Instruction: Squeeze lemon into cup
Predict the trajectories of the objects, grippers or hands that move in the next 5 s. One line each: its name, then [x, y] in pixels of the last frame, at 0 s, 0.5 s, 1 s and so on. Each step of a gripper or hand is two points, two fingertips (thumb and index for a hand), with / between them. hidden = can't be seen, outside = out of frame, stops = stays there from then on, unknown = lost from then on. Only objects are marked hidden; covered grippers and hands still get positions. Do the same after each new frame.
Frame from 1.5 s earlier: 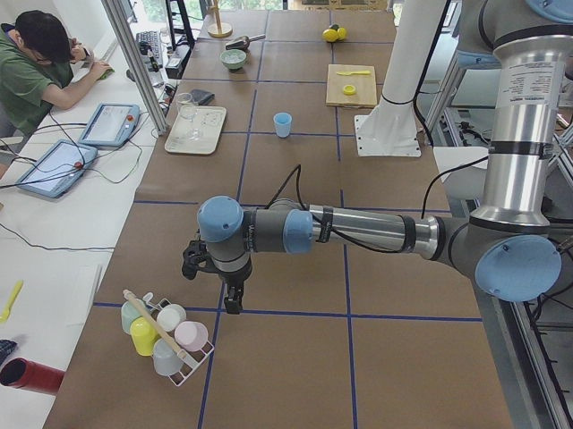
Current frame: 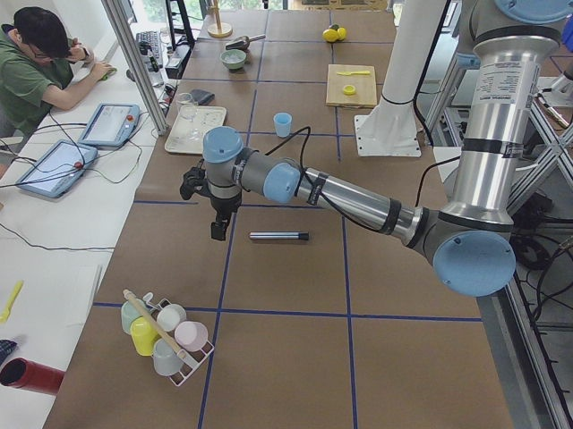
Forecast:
robot's left gripper: [222, 244]/[233, 218] [223, 232]/[234, 207] [231, 225]/[241, 201] [232, 223]/[242, 200] stops
robot's right gripper: [265, 11]/[263, 5] [270, 25]/[270, 18] [284, 45]/[285, 38] [305, 66]/[306, 59] [327, 86]/[327, 77] [338, 91]/[337, 82] [342, 95]/[341, 85] [342, 96]/[342, 86] [344, 95]/[343, 85] [347, 96]/[346, 86] [348, 96]/[347, 87]

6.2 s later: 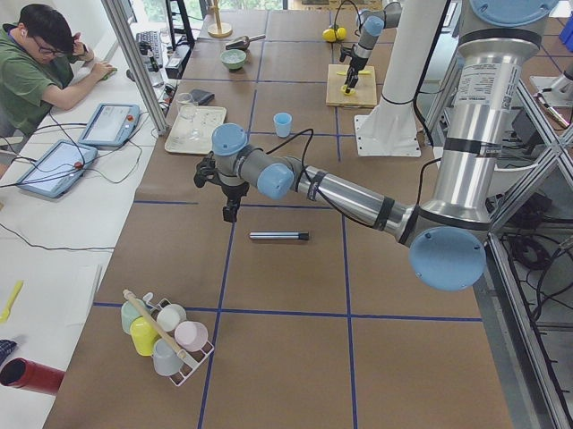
lemon slice: [347, 89] [347, 89] [346, 89] [346, 89] [331, 89] [316, 88] [301, 88] [291, 103] [285, 108] [279, 112] [278, 115]
human hand on the left: [73, 43]/[78, 33] [71, 41]/[76, 30] [70, 39]/[74, 28] [68, 38]/[72, 25] [66, 36]/[70, 23] [65, 34]/[68, 21] [63, 32]/[65, 20] stops
robot's right gripper: [345, 95]/[344, 89] [345, 92]/[344, 88] [344, 90]/[344, 88] [343, 89]/[343, 88] [339, 82]/[339, 81] [321, 68]/[322, 67] [301, 82]/[301, 82] [290, 102]/[290, 102] [279, 112]/[280, 111] stops

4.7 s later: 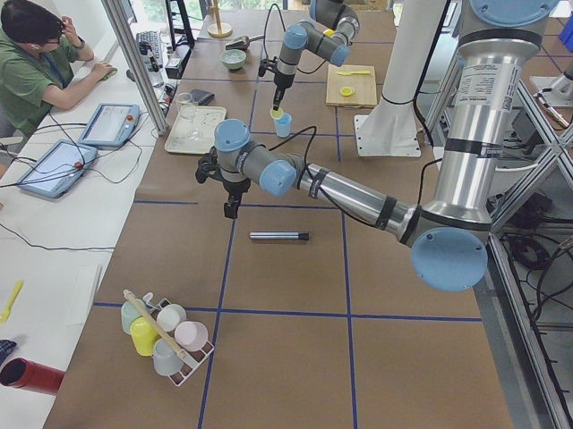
human hand on the left: [61, 30]/[64, 18] [61, 30]/[64, 18] [72, 38]/[79, 31] [85, 49]/[97, 45] [85, 48]/[97, 45] [85, 47]/[96, 44] [77, 46]/[87, 38] [64, 45]/[72, 30] [65, 40]/[71, 24] [67, 35]/[70, 19] [67, 34]/[68, 18]
robot's left gripper: [234, 217]/[244, 193] [234, 217]/[244, 193] [234, 217]/[244, 193] [232, 215]/[242, 192] [241, 217]/[248, 195] [250, 236]/[254, 215] [253, 246]/[257, 225] [256, 247]/[259, 226] stops
robot's right gripper: [274, 112]/[275, 111] [277, 115]/[278, 114] [279, 117]/[279, 115] [274, 113]/[277, 102] [271, 74]/[272, 62] [268, 42]/[267, 32] [269, 31]/[267, 21] stops

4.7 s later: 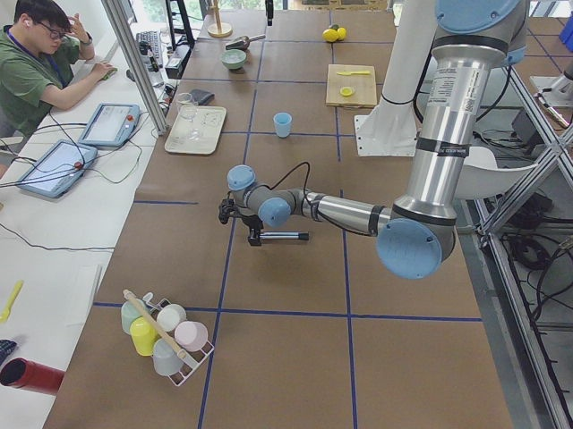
steel muddler with black tip: [279, 236] [279, 236] [278, 230] [267, 207] [247, 170] [236, 126] [237, 97] [250, 83] [262, 77] [270, 90] [271, 93]
robot's left gripper: [258, 246]/[260, 230] [259, 244]/[261, 231] [259, 238]/[260, 232] [252, 203]/[254, 196] [227, 168]/[230, 162] [218, 112]/[222, 107] [217, 74]/[222, 70] [234, 57]/[239, 52] [253, 64]/[258, 60] [263, 79]/[267, 75] [264, 82]/[268, 78]
robot's right gripper: [269, 29]/[267, 20] [269, 29]/[267, 20] [269, 28]/[267, 19] [269, 28]/[267, 19] [268, 26]/[267, 18] [268, 25]/[267, 16] [264, 17]/[265, 8] [266, 2]/outside outside stops

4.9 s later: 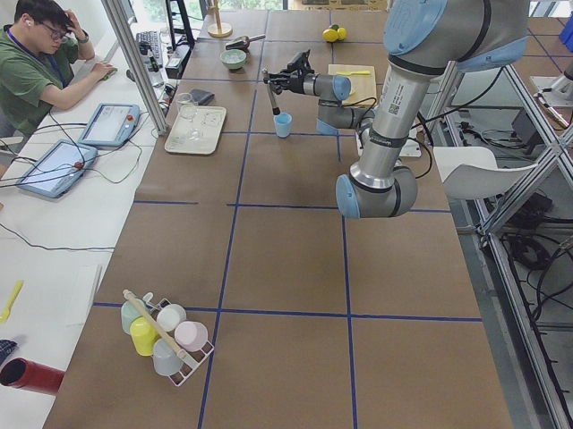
steel muddler with black tip: [270, 92] [273, 96] [275, 100] [276, 103] [276, 105] [276, 106] [271, 100] [266, 94] [261, 88] hidden hidden
human hand on the left: [67, 31]/[64, 12] [68, 32]/[66, 12] [68, 32]/[68, 12] [67, 33]/[69, 15] [67, 35]/[69, 18] [66, 36]/[70, 22] stops
robot's left gripper: [264, 82]/[267, 78] [269, 86]/[272, 82] [269, 89]/[272, 85] [268, 93]/[272, 90] [269, 97]/[273, 94] [270, 92]/[273, 88] [270, 72]/[274, 68] [263, 63]/[268, 60] [252, 73]/[257, 70] [245, 127]/[251, 123] [262, 180]/[267, 173]

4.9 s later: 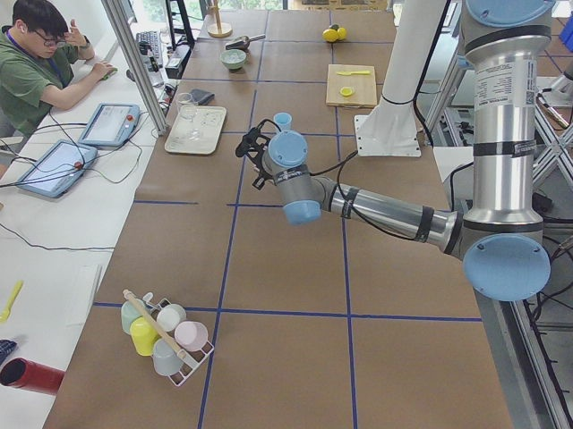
robot's left gripper: [261, 176]/[266, 170] [271, 201]/[273, 194] [282, 219]/[283, 212] [271, 230]/[272, 223] [261, 235]/[262, 229] [259, 238]/[260, 232] [258, 242]/[261, 222] [244, 227]/[248, 204] [207, 258]/[220, 232] [208, 325]/[223, 293] [215, 323]/[225, 290]

